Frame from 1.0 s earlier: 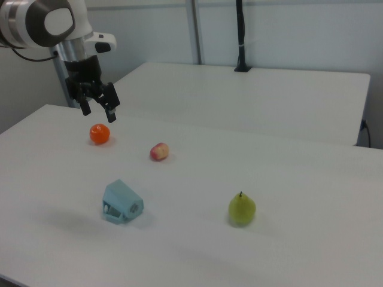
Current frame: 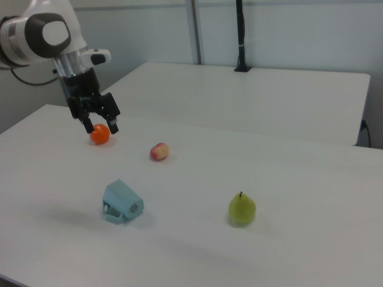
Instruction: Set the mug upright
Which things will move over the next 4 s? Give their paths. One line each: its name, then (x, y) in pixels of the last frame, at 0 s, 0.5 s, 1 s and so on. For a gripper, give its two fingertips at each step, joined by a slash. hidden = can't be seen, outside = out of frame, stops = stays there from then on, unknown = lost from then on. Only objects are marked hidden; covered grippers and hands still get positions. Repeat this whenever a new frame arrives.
light blue mug: (123, 202) (123, 202) (123, 202) (125, 206) (122, 200) (115, 188) (109, 178) stops
black robot gripper: (90, 132)/(114, 133) (99, 158)/(119, 155) (107, 184)/(124, 178) (118, 193)/(127, 190) (121, 189)/(126, 187) (118, 178)/(123, 177) (116, 169)/(121, 168) (113, 169)/(123, 168) (111, 169)/(125, 167)

